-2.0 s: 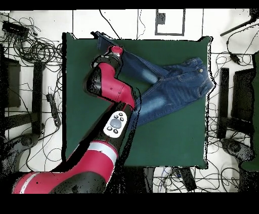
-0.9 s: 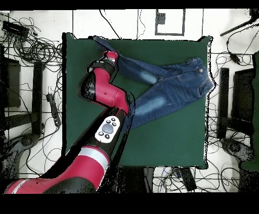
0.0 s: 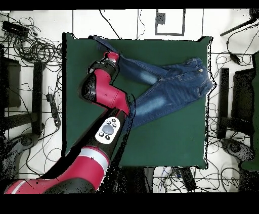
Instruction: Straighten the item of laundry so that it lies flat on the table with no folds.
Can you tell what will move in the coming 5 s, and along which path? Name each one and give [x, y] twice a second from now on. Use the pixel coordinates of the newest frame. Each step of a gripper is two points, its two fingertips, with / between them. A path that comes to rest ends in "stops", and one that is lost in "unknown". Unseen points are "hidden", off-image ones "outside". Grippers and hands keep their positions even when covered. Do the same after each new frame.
gripper: [120, 52]/[120, 52] [120, 53]/[120, 53] [118, 54]/[118, 54] [117, 55]/[117, 55] [116, 56]/[116, 56] [116, 56]/[116, 56] [116, 57]/[116, 57] [115, 60]/[115, 60] [114, 63]/[114, 63] stops

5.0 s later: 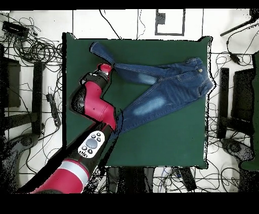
gripper: [115, 63]/[115, 63] [115, 64]/[115, 64] [115, 64]/[115, 64] [112, 66]/[112, 66] [110, 68]/[110, 68] [110, 71]/[110, 71] [109, 75]/[109, 75] [109, 76]/[109, 76] [108, 75]/[108, 75] [107, 76]/[107, 76] [107, 78]/[107, 78]

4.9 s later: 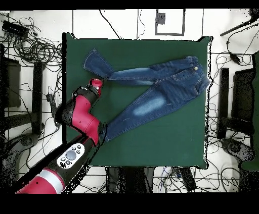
gripper: [107, 78]/[107, 78] [107, 79]/[107, 79] [107, 79]/[107, 79] [107, 75]/[108, 81] [108, 76]/[108, 81] [112, 77]/[112, 83] [112, 78]/[110, 84] [111, 80]/[109, 86] [110, 82]/[108, 89] [108, 89]/[105, 96] [109, 93]/[106, 100]

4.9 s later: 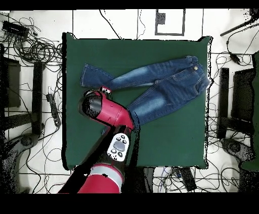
gripper: [109, 92]/[106, 100] [114, 89]/[111, 97] [128, 78]/[125, 86] [142, 62]/[138, 71] [148, 62]/[144, 71] [150, 49]/[146, 58] [146, 28]/[142, 38] [131, 21]/[127, 30] [118, 23]/[115, 32] [111, 28]/[108, 37] [112, 34]/[109, 43]

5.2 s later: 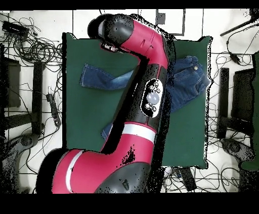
gripper: [115, 37]/[112, 46] [122, 49]/[119, 58] [125, 56]/[121, 64] [122, 52]/[118, 60] [118, 49]/[114, 57] [112, 49]/[108, 57] [113, 51]/[109, 59] [115, 56]/[111, 64] [117, 59]/[113, 66] [115, 58]/[111, 65] [113, 60]/[109, 67]

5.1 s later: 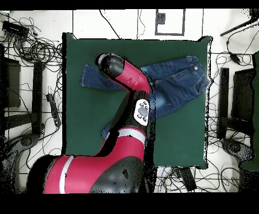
gripper: [113, 60]/[108, 67] [111, 63]/[107, 70] [111, 66]/[107, 73] [110, 67]/[106, 74] [110, 69]/[106, 75] [108, 73]/[107, 73] [107, 73]/[107, 73] [107, 74]/[107, 74] [109, 73]/[109, 73] [113, 68]/[113, 68] [118, 57]/[118, 57]

